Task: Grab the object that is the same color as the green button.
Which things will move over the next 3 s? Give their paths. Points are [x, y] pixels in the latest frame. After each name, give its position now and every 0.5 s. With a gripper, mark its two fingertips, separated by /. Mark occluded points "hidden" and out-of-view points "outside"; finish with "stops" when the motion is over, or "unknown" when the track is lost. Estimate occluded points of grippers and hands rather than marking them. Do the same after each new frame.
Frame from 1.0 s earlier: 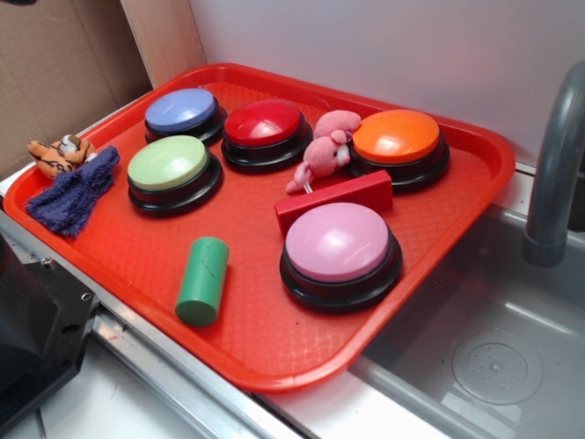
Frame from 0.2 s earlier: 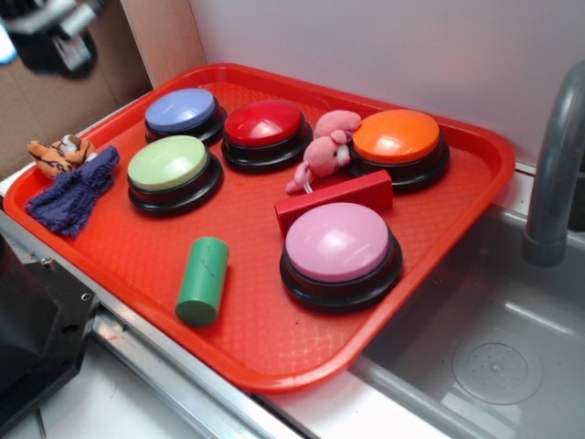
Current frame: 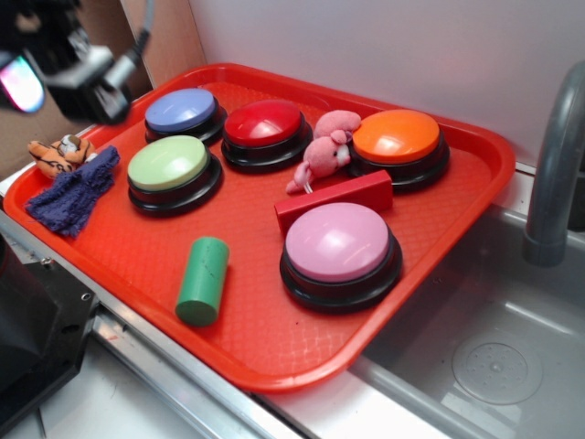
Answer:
green cylinder: [202, 282] [202, 282] [202, 282] [201, 281] [195, 275] [167, 198] [151, 151]
robot's right gripper: [41, 106]/[108, 112] [108, 198]/[181, 204] [155, 253]/[226, 263] [171, 283]/[239, 294] [183, 289]/[234, 296] [159, 245]/[209, 255] [139, 123]/[185, 128]

